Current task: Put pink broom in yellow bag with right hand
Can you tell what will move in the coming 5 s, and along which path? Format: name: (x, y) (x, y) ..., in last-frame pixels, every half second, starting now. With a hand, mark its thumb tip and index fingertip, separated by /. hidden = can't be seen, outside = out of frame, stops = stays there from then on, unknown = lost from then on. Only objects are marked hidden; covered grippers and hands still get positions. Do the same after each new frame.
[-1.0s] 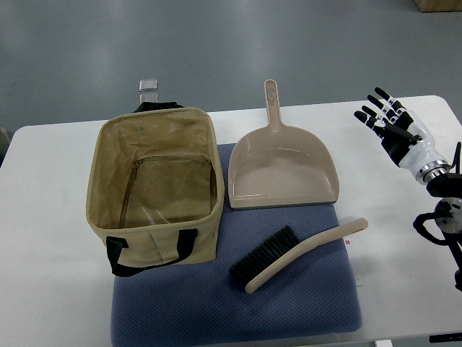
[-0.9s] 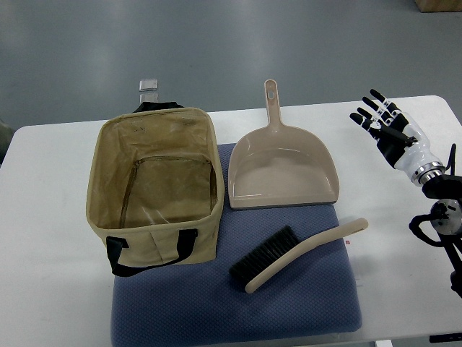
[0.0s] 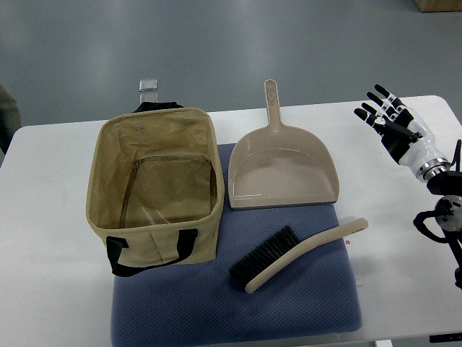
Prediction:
pink hand broom with black bristles: (292, 254) (292, 254) (292, 254) (292, 254) (292, 254) (292, 254) (292, 254) (295, 254) (297, 250) (306, 210) (276, 178)
white and black five-fingered robot hand: (375, 124)/(355, 111) (380, 120)/(359, 106) (369, 127)/(349, 114) (328, 165)/(323, 120) (341, 221)/(310, 176) (340, 251)/(303, 214) (330, 253)/(303, 231) (326, 250)/(310, 237) (326, 241)/(313, 231) (335, 203)/(323, 193) (309, 167)/(295, 158)

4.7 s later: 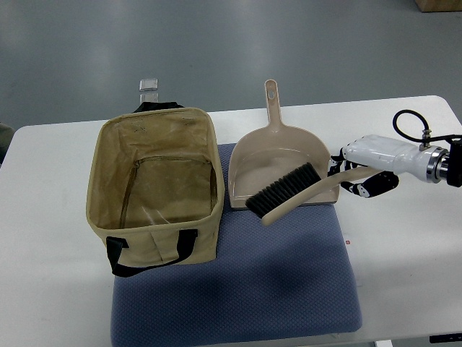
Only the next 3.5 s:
pink hand broom with black bristles: (310, 189) (253, 171) (196, 153) (175, 155) (178, 171) (179, 177) stops
white and black five-fingered robot hand: (341, 184)/(329, 174) (287, 155)/(273, 146) (233, 126)/(217, 119) (209, 116)/(179, 96) (204, 117)/(154, 76) (247, 113)/(199, 73) (322, 106)/(289, 82) (380, 100)/(361, 88)

